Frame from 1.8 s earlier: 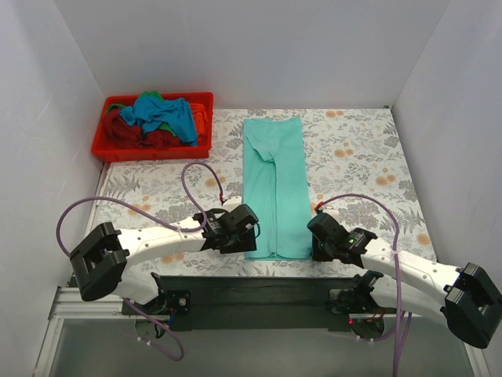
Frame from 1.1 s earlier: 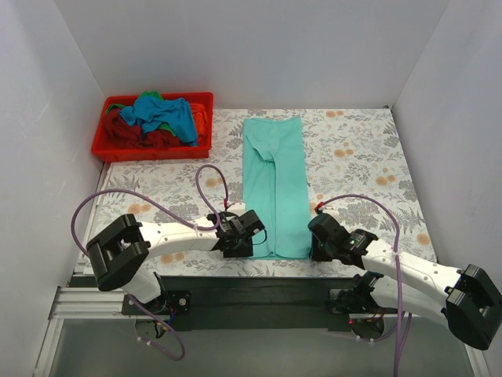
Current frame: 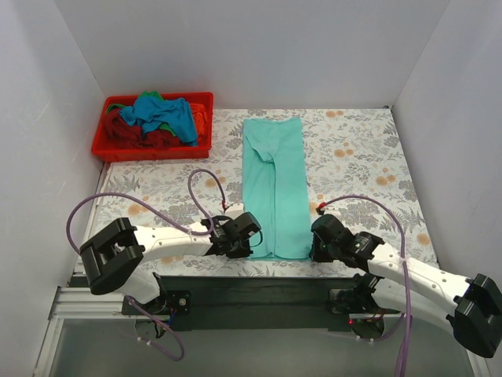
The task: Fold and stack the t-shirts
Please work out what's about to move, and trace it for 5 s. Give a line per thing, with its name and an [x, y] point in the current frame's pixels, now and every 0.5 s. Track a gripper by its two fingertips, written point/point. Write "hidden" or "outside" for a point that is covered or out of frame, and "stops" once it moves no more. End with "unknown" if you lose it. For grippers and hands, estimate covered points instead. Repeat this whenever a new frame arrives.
turquoise t-shirt: [275, 190] [275, 192] [272, 201] [272, 204] [271, 202] [270, 196] [269, 193] [269, 190] [269, 189] [269, 187] [267, 184]
robot's left gripper: [246, 253]/[248, 253] [251, 249]/[253, 248] [250, 262]/[253, 261] [252, 273]/[254, 273] [258, 248]/[260, 248] [252, 232]/[254, 232] [245, 215]/[247, 214] [240, 204]/[242, 203] [240, 196]/[241, 196] [239, 188]/[241, 187] [239, 183]/[240, 182]
robot's right gripper: [310, 254]/[310, 254] [307, 243]/[307, 243] [312, 246]/[312, 246] [317, 250]/[317, 250] [309, 242]/[309, 242] [305, 229]/[305, 229] [303, 211]/[303, 211] [304, 197]/[304, 197] [306, 193]/[306, 193] [304, 186]/[304, 186] [302, 183]/[302, 183]

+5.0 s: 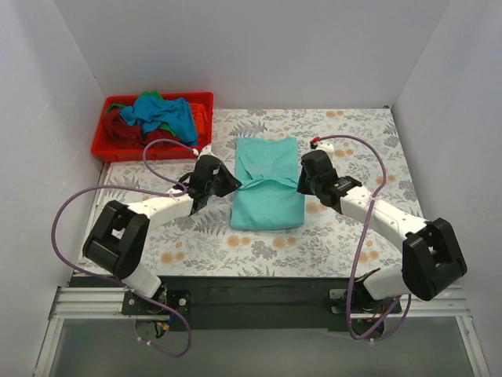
robot's left gripper: [239, 183]/[240, 183] [229, 174]/[246, 165] [231, 190]/[250, 182] [233, 186]/[252, 181] [231, 174]/[248, 171] [232, 177]/[249, 174] [234, 175]/[244, 172] [238, 176]/[246, 174] [243, 174]/[245, 174] [234, 165]/[236, 164] [230, 174]/[231, 174]
robot's right gripper: [302, 183]/[302, 183] [291, 171]/[301, 172] [293, 178]/[304, 177] [295, 181]/[305, 181] [300, 189]/[310, 190] [301, 186]/[302, 186] [297, 178]/[297, 178] [297, 179]/[297, 179] [296, 179]/[296, 179] [293, 165]/[293, 165] [289, 166]/[289, 166]

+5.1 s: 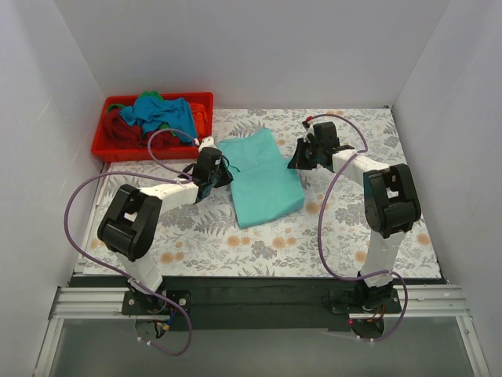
robot's left gripper: [229, 175]/[231, 175] [225, 180]/[231, 178] [225, 177]/[231, 175] [224, 175]/[230, 173] [227, 177]/[229, 176] [222, 172]/[224, 171] [210, 185]/[222, 180] [215, 183]/[233, 177] [239, 186]/[258, 181] [238, 191]/[256, 187] [236, 194]/[254, 190]
robot's right gripper: [289, 166]/[289, 166] [284, 167]/[284, 167] [283, 167]/[283, 167] [283, 167]/[283, 167] [282, 166]/[282, 166] [279, 157]/[279, 157] [272, 163]/[278, 163] [291, 151]/[300, 150] [283, 197]/[290, 196] [281, 193]/[287, 193] [285, 195]/[292, 195]

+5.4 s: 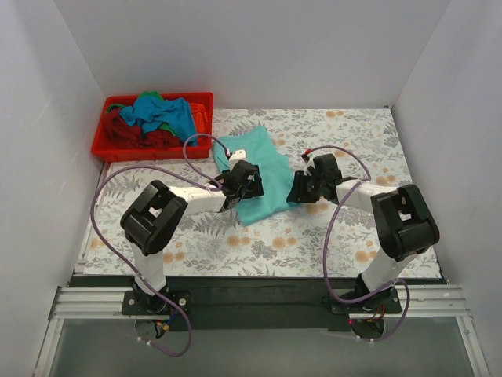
turquoise t-shirt: [256, 175] [273, 183] [276, 191] [277, 195] [277, 195] [277, 195] [277, 195] [277, 195] [278, 196] [281, 202] [290, 216]
robot's left gripper: [242, 191]/[261, 188] [259, 197]/[277, 199] [262, 204]/[281, 208] [248, 206]/[268, 206] [232, 235]/[250, 232] [236, 245]/[253, 240] [244, 245]/[258, 241] [252, 242]/[259, 240] [253, 241]/[255, 241] [261, 236]/[263, 236] [273, 249]/[275, 249]
robot's right gripper: [287, 200]/[294, 200] [299, 220]/[306, 220] [308, 222]/[318, 223] [310, 225]/[320, 226] [311, 230]/[322, 231] [314, 232]/[316, 232] [314, 233]/[315, 233] [314, 233]/[314, 233] [314, 233]/[314, 233] [319, 220]/[319, 220] [327, 213]/[327, 213]

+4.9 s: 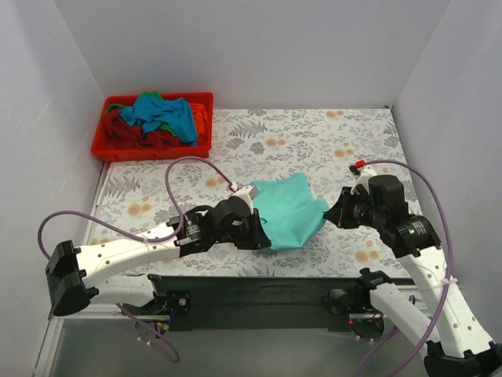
turquoise t-shirt: [287, 212] [296, 225] [299, 225] [296, 220] [293, 217] [291, 215] [288, 214] [287, 214] [288, 214] [290, 213] [294, 211]
robot's left gripper: [269, 244]/[271, 244] [280, 263]/[282, 263] [288, 262]/[290, 262] [281, 243]/[283, 242] [267, 224]/[268, 223] [253, 212]/[255, 211] [242, 180]/[261, 166] [236, 211]/[256, 202] [243, 227]/[258, 223] [254, 222]/[259, 221] [258, 218]/[261, 218]
robot's right gripper: [325, 214]/[325, 214] [332, 217]/[332, 217] [334, 210]/[334, 210] [329, 196]/[329, 196] [316, 184]/[316, 184] [308, 181]/[308, 181] [298, 163]/[314, 164] [317, 183]/[334, 184] [313, 199]/[329, 201] [311, 207]/[328, 210] [308, 206]/[321, 209]

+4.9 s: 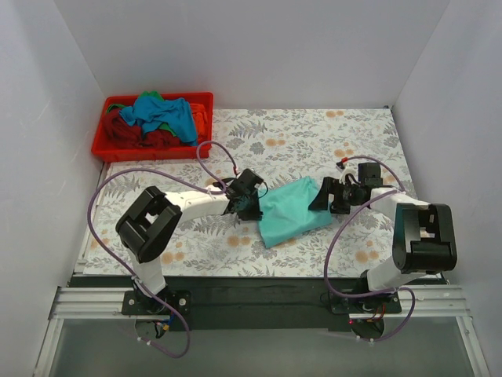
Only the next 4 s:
turquoise t-shirt: [293, 211] [298, 199] [303, 183] [311, 165] [331, 143] [356, 137] [368, 139] stops
robot's left gripper: [258, 218]/[261, 218] [256, 217]/[264, 216] [236, 194]/[259, 187] [217, 193]/[241, 185] [207, 197]/[233, 189] [206, 198]/[232, 190] [206, 200]/[232, 192] [201, 200]/[227, 192] [193, 203]/[219, 194]
robot's right gripper: [309, 207]/[324, 210] [310, 212]/[311, 212] [317, 204]/[317, 204] [333, 162]/[333, 162] [355, 141]/[355, 141] [380, 140]/[380, 140] [375, 143]/[398, 146] [383, 131]/[408, 139] [327, 166]/[352, 168]

